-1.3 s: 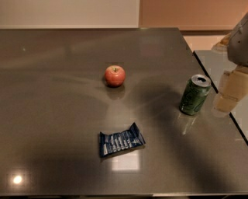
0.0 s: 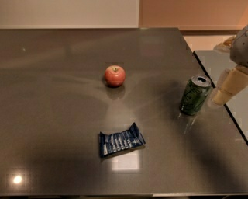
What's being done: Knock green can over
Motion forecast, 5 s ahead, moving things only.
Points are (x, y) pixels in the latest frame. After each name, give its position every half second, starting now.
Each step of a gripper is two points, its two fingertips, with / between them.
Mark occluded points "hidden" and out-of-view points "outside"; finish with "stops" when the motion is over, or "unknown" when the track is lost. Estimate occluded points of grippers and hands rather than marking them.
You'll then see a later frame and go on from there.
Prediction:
green soda can: (195, 95) (195, 95) (195, 95) (195, 95) (194, 95) (192, 93) (189, 89) (185, 88) (181, 90) (176, 92) (169, 94)
robot gripper: (212, 105)/(216, 49) (205, 106)/(210, 55) (198, 107)/(204, 61) (194, 108)/(198, 69) (190, 103)/(193, 74) (187, 97)/(189, 76) (184, 94)/(183, 73) (179, 94)/(176, 72) (176, 97)/(171, 75) (174, 101)/(167, 76) (174, 106)/(163, 75)

